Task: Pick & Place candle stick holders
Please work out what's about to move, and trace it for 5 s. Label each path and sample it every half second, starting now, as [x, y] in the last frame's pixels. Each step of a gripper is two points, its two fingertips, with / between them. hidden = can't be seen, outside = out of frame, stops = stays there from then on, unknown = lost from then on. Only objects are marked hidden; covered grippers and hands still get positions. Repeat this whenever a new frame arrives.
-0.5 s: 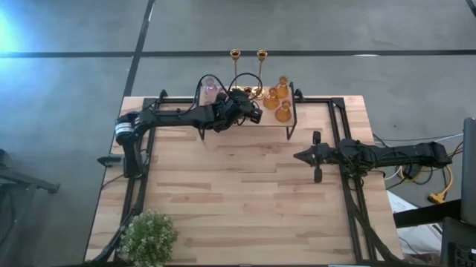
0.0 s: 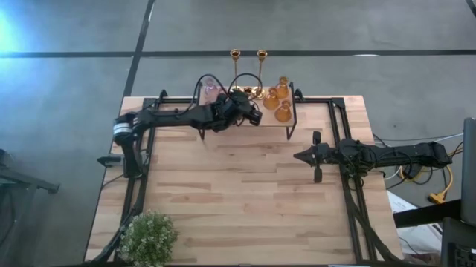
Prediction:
robot's left gripper: [244, 98]/[254, 103] [244, 104]/[253, 109] [246, 117]/[250, 125] [220, 114]/[220, 114] [198, 115]/[198, 117] [189, 141]/[189, 143] [184, 150]/[184, 152] [187, 154]/[187, 155] stops

